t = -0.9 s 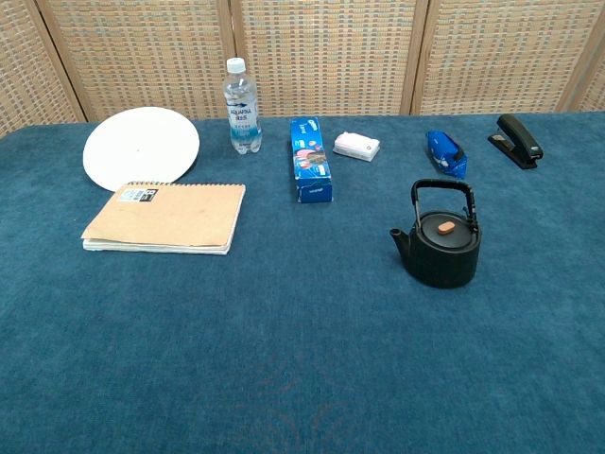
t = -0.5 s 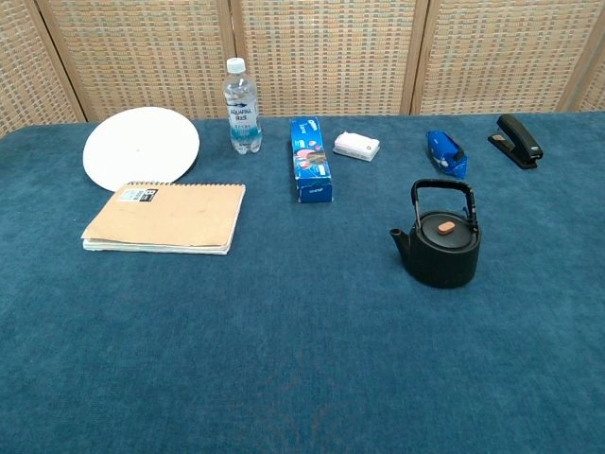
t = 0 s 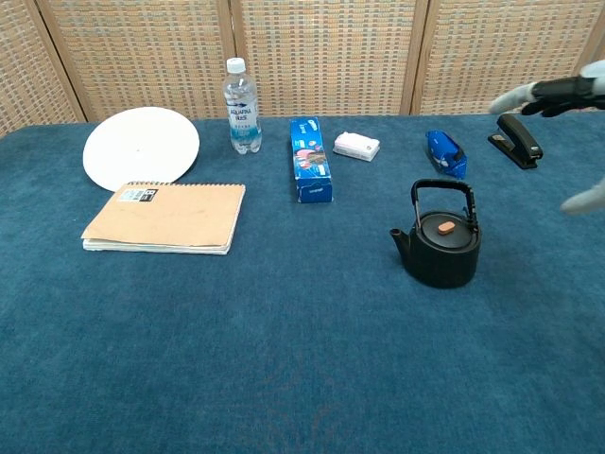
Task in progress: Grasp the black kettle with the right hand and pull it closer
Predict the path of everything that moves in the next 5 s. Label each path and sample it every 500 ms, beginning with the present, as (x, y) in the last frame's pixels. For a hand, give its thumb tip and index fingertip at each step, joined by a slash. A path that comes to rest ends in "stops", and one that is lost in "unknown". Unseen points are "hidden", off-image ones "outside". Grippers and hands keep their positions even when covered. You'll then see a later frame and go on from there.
black kettle: (441, 242) (441, 242) (441, 243) (442, 246) (447, 253) (451, 259) stops
five-fingered robot hand: (562, 208)/(491, 110) (432, 172)/(393, 131) (439, 184)/(405, 164) (448, 190)/(413, 189) (465, 198)/(421, 199) (498, 220)/(431, 193) (497, 286)/(436, 233) (483, 310)/(440, 256) (494, 319)/(456, 266) (493, 341)/(460, 288) (479, 355)/(459, 306)

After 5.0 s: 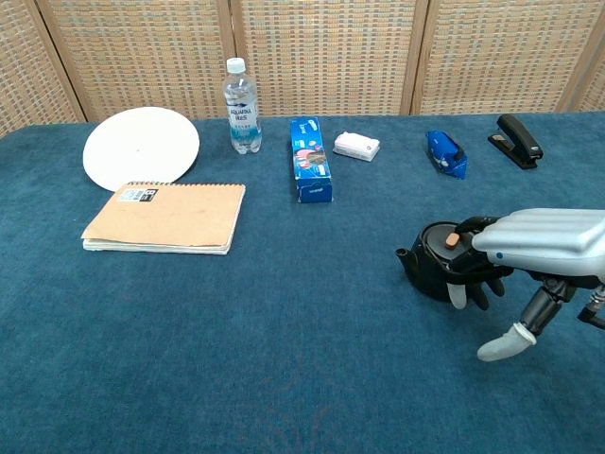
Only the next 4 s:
black kettle: (451, 262) (446, 262) (432, 263) (429, 256) (442, 242) (458, 228) (459, 222) (450, 213) (431, 202)
five-fingered robot hand: (479, 355)/(459, 306) (451, 331)/(497, 294) (419, 270)/(482, 237) (406, 240)/(478, 206) (414, 225)/(483, 197) (428, 206)/(490, 193) (430, 198)/(494, 186) (417, 186)/(482, 172) (396, 172)/(461, 155)

